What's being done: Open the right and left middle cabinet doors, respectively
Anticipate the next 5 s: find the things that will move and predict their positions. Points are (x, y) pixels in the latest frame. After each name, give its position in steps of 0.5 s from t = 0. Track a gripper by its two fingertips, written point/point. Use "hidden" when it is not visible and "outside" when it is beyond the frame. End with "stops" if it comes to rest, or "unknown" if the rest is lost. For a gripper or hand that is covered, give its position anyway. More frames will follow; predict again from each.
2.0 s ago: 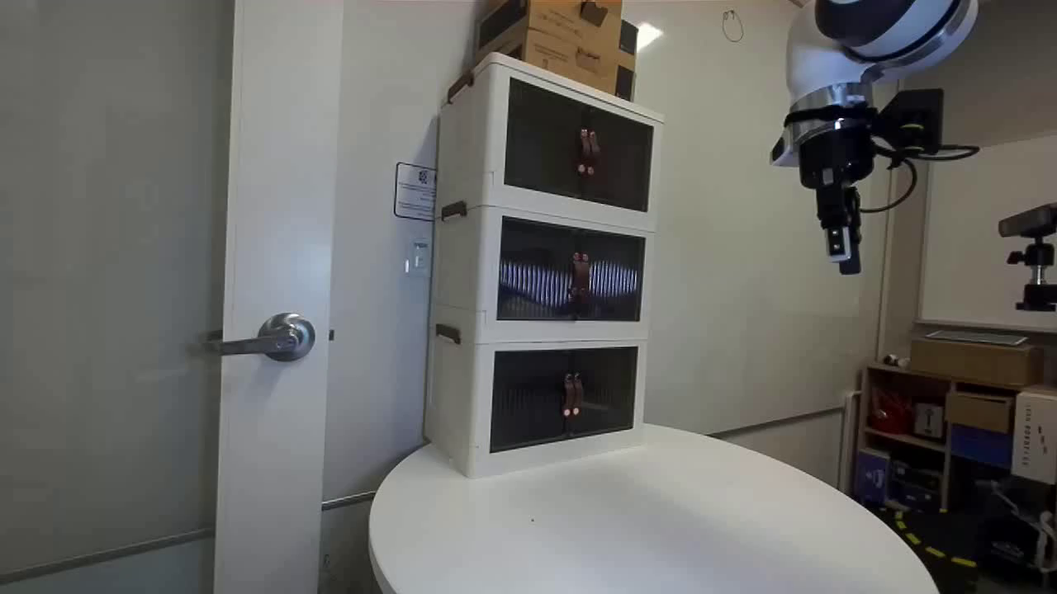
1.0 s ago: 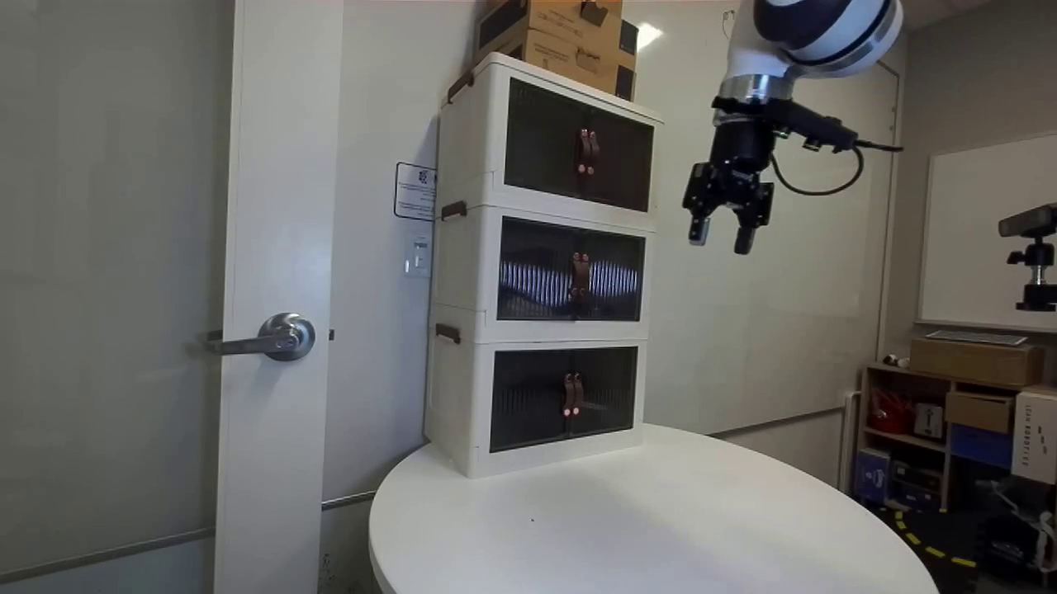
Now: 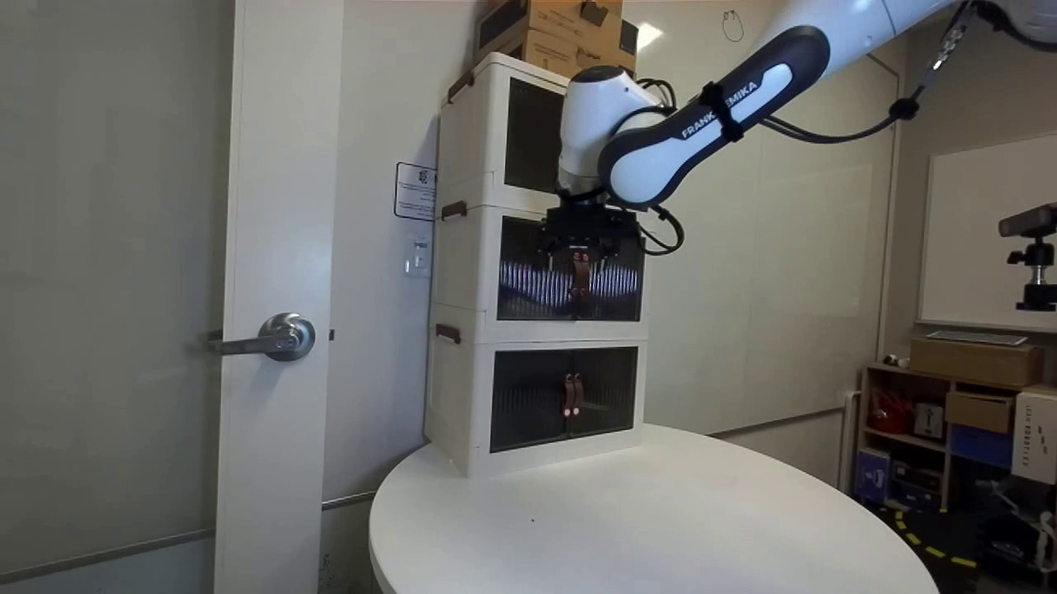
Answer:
gripper: (598, 270)/(553, 268) (595, 269)/(552, 268) (595, 267)/(552, 266) (595, 267)/(552, 266) (594, 268)/(551, 267) (587, 269)/(548, 257) (602, 279)/(567, 260) (625, 271)/(590, 255) (638, 265)/(605, 244) (637, 274)/(607, 252) (605, 277)/(580, 261)

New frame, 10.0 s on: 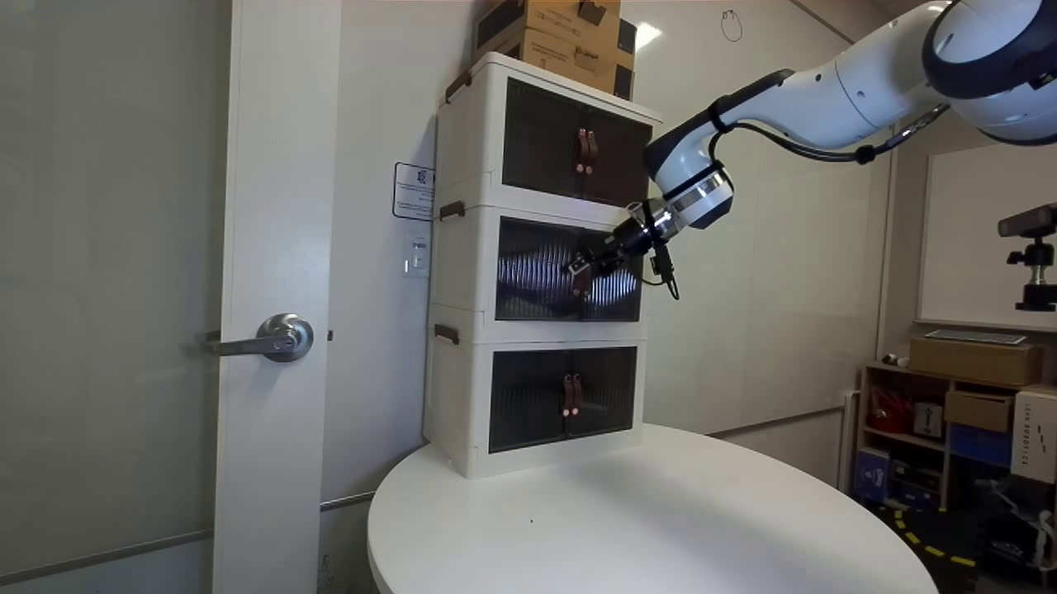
dark translucent cabinet door with brown handle: (609, 276) (616, 276) (620, 276) (627, 276) (635, 277) (650, 279) stops
gripper: (582, 285)/(572, 275) (594, 289)/(589, 282) (604, 292)/(599, 288) (613, 294)/(601, 290) (644, 295)/(618, 296) (693, 296)/(658, 301) (730, 287)/(686, 295) (748, 254)/(699, 261) (711, 182)/(664, 178) (713, 189)/(669, 180) (696, 217)/(654, 213)

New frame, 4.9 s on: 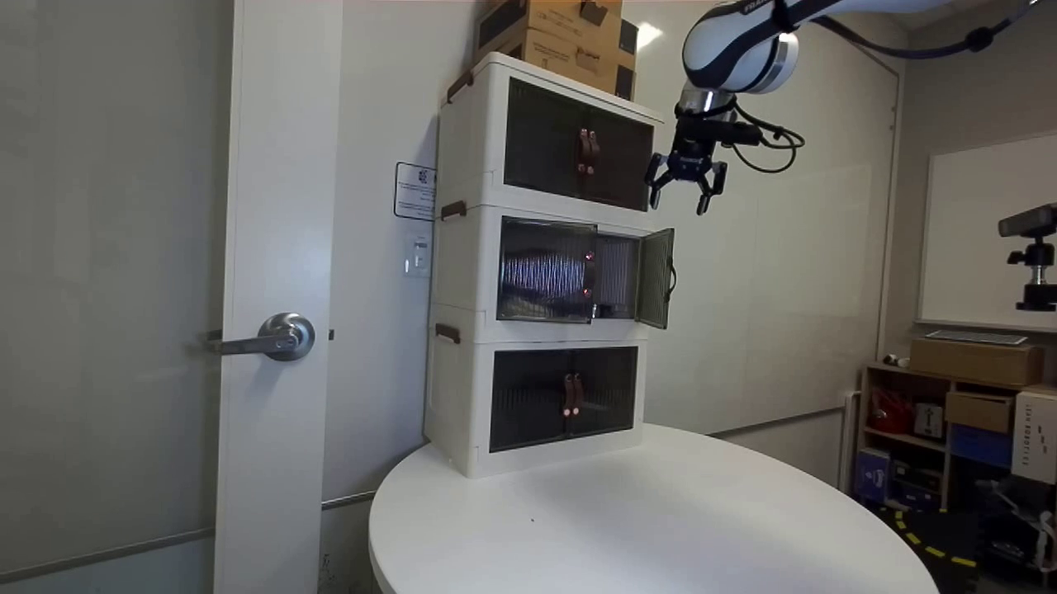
dark translucent cabinet door with brown handle: (656, 279) (658, 279) (666, 280) (679, 281) stops
gripper: (698, 215)/(656, 210) (701, 230)/(659, 231) (725, 240)/(683, 247) (757, 235)/(715, 246) (764, 230)/(722, 243) (730, 184)/(690, 190) (696, 157)/(659, 156) (648, 179)/(618, 176) (599, 202)/(579, 202) (586, 218)/(577, 222) (580, 235)/(576, 240)

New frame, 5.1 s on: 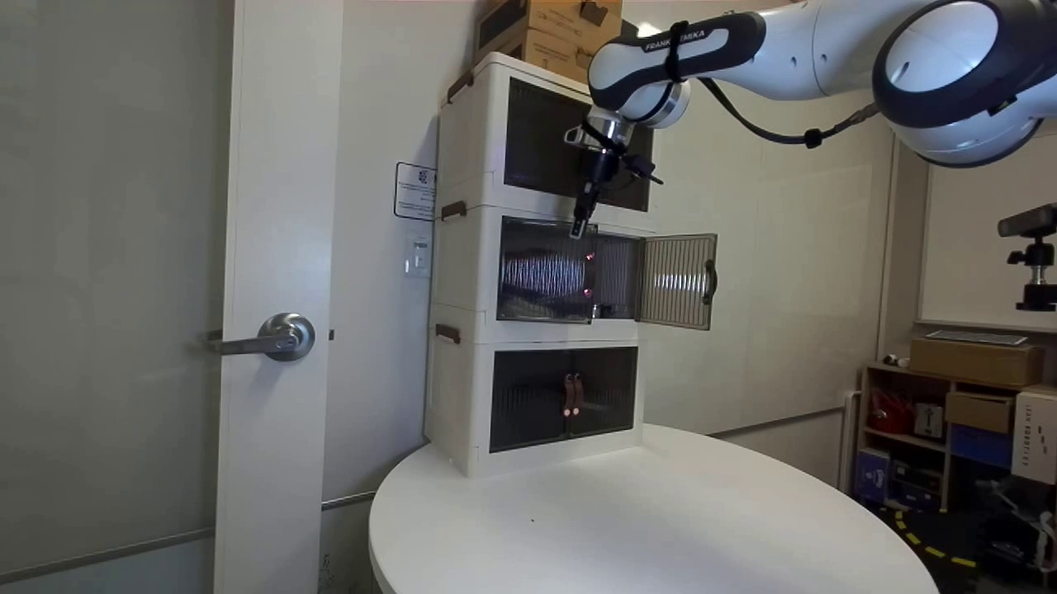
dark translucent cabinet door with brown handle: (547, 271) (548, 271) (548, 271) (548, 271) (543, 269) (536, 269) (530, 268) (525, 267) stops
gripper: (581, 237)/(576, 240) (574, 212)/(565, 213) (571, 205)/(560, 205) (572, 238)/(561, 237) (559, 248)/(549, 246) (553, 241)/(543, 240) (548, 233)/(539, 231) (536, 224)/(527, 222) (530, 216)/(520, 214) (544, 162)/(526, 160) (581, 151)/(558, 150)

